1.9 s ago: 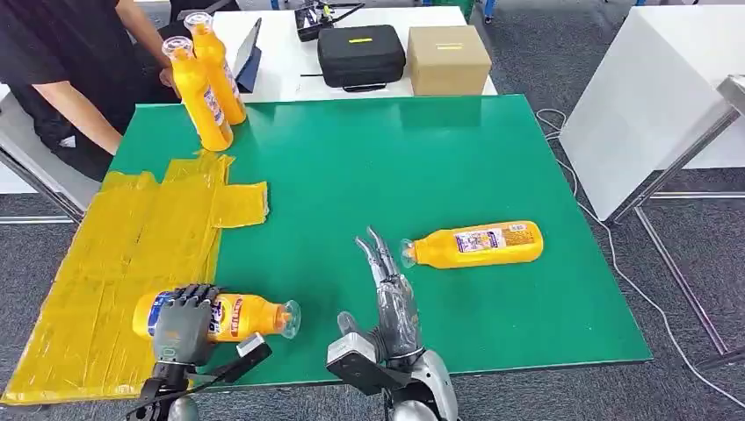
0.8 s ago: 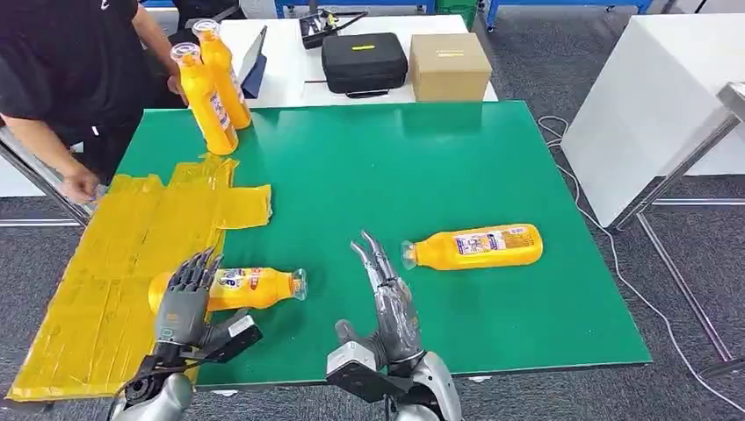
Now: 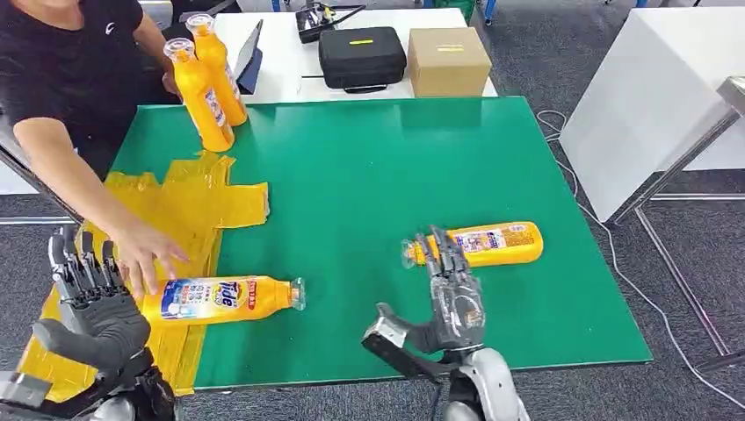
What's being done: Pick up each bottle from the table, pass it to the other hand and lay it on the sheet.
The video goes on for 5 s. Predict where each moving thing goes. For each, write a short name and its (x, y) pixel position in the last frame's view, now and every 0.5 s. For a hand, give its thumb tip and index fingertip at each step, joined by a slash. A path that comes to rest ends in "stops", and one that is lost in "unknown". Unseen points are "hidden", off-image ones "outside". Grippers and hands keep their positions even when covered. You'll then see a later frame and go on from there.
orange detergent bottle: (216, 300) (160, 241) (122, 147) (135, 77) (155, 76) (168, 76) stops
orange detergent bottle: (475, 247) (475, 247) (475, 247) (475, 247) (475, 247) (475, 247) (475, 247) (471, 245) (466, 243) (463, 242) (457, 242)
left robot hand: (36, 328)/(56, 236) (33, 329)/(60, 239) (31, 329)/(64, 243) (29, 329)/(65, 247) (29, 329)/(65, 247) (29, 329)/(65, 247) (28, 330)/(64, 247) (27, 330)/(62, 248) (26, 332)/(62, 252) (19, 338)/(57, 258) (10, 346)/(47, 262)
right robot hand: (381, 306)/(419, 235) (451, 298)/(473, 232) (479, 279)/(497, 220) (485, 266)/(504, 213) (484, 268)/(502, 215) (483, 269)/(500, 217) (483, 269)/(500, 217) (481, 265)/(502, 215) (477, 262)/(491, 211) (471, 262)/(480, 208) (470, 261)/(477, 216)
human hand: (186, 258)/(173, 279) (124, 210)/(115, 240) (108, 147)/(117, 167) (144, 97)/(164, 109) (131, 122)/(135, 135) (123, 137)/(118, 150) outside outside outside outside outside

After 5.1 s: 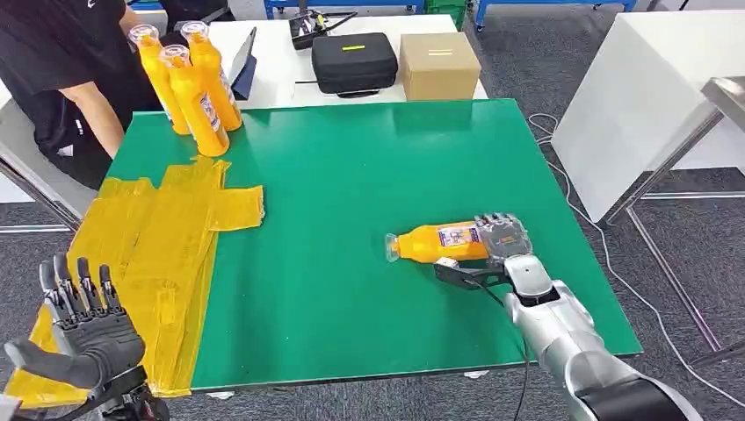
orange detergent bottle: (456, 242) (443, 240) (440, 238) (443, 236) (447, 235) (446, 226) (409, 201) (286, 188) (236, 200) (222, 220) (204, 257)
left robot hand: (8, 348)/(45, 263) (0, 362)/(29, 271) (0, 348)/(31, 258) (2, 332)/(36, 248) (6, 331)/(39, 248) (12, 333)/(45, 252) (45, 318)/(68, 247) (160, 269)/(142, 218) (230, 248)/(190, 209) (226, 252)/(184, 222) (217, 258)/(174, 216)
right robot hand: (470, 261)/(477, 217) (459, 261)/(463, 216) (452, 259)/(456, 212) (458, 255)/(462, 212) (468, 252)/(470, 217) (473, 248)/(471, 208) (449, 237)/(439, 182) (337, 232)/(328, 168) (288, 246)/(285, 183) (272, 264)/(271, 200) (263, 292)/(257, 229)

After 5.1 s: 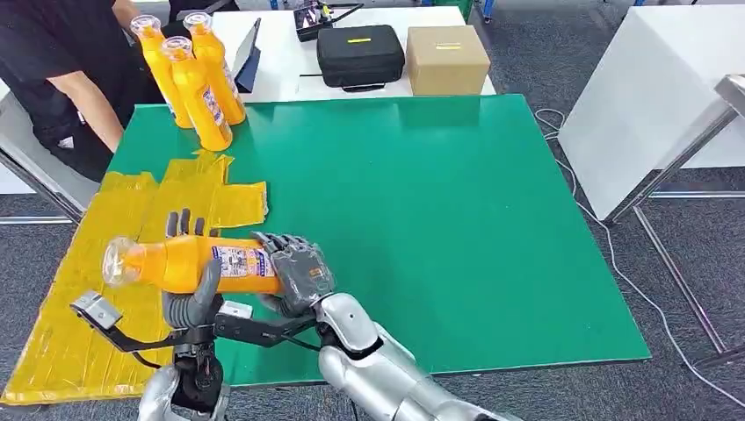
orange detergent bottle: (200, 265) (195, 268) (185, 267) (179, 266) (179, 268) (197, 269) (221, 252) (223, 233) (212, 243) (198, 269) (199, 266)
left robot hand: (215, 259)/(172, 214) (210, 261)/(171, 222) (198, 258)/(167, 229) (191, 257)/(159, 228) (189, 260)/(155, 229) (225, 265)/(170, 241) (258, 263)/(214, 228) (252, 255)/(255, 198) (241, 260)/(249, 211) (229, 283)/(230, 236) (236, 285)/(217, 229)
right robot hand: (262, 298)/(254, 235) (258, 302)/(249, 238) (249, 303)/(241, 239) (245, 301)/(239, 234) (260, 296)/(260, 223) (322, 285)/(328, 218) (389, 278)/(399, 219) (427, 274)/(436, 214) (419, 260)/(425, 200) (407, 249)/(411, 187) (392, 250)/(393, 184)

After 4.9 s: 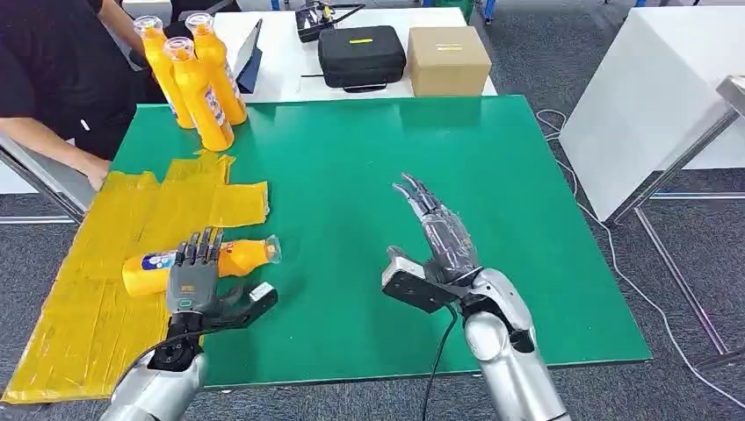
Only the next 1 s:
left robot hand: (239, 287)/(221, 229) (226, 276)/(203, 230) (182, 226)/(203, 177)
human hand: (112, 173)/(101, 190) (95, 180)/(91, 195) (162, 250)/(140, 290)

